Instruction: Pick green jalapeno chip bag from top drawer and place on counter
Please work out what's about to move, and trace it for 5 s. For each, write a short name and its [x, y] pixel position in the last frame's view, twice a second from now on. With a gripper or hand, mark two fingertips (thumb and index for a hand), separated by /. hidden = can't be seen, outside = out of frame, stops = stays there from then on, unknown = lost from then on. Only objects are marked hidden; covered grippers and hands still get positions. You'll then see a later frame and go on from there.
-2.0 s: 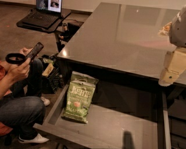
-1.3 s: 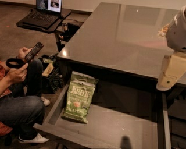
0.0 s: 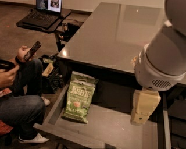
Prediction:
robot gripper: [137, 124]/[131, 63] [132, 123]/[128, 64] [118, 120]/[118, 70] [105, 116]/[107, 74] [101, 117]/[102, 77] [95, 116]/[97, 79] [85, 113]/[89, 80] [79, 113]/[83, 81] [77, 111]/[81, 81] [76, 110]/[80, 80] [73, 106]/[78, 79]
hand on the left: [8, 70]/[18, 67] [21, 70]/[31, 68] [31, 70]/[41, 68] [16, 68]/[26, 65] [17, 66]/[27, 64] [25, 67]/[34, 66] [28, 68]/[37, 68] [25, 68]/[34, 67] [23, 68]/[33, 66] [27, 67]/[36, 67] [30, 69]/[40, 69]

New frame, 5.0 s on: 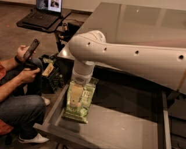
green jalapeno chip bag: [79, 101] [79, 101] [79, 102] [78, 103] [78, 105] [77, 107] [76, 108] [78, 107] [82, 105] [87, 99] [91, 93]
robot gripper: [73, 106]/[78, 79] [73, 105]/[78, 80] [74, 105]/[78, 81] [75, 103]/[78, 85] [76, 101]/[78, 89] [77, 97]/[79, 92] [78, 95]/[79, 93] [80, 95]/[81, 92] [85, 94]/[86, 91] [88, 91]/[90, 89] [92, 89]/[93, 86]
hand on the left: [30, 69]/[40, 69] [32, 70]/[41, 71] [33, 72]/[42, 72] [30, 72]/[39, 73] [28, 72]/[37, 73] [26, 71]/[36, 72] [20, 69]/[29, 69] [14, 69]/[24, 68] [7, 66]/[19, 64] [4, 63]/[10, 59] [1, 59]/[1, 54]

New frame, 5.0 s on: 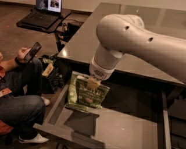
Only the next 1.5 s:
green jalapeno chip bag: [91, 93] [91, 92] [91, 90] [90, 89]
robot gripper: [92, 89]/[93, 86] [93, 87]/[94, 84] [94, 85]/[94, 82] [94, 83]/[95, 80]

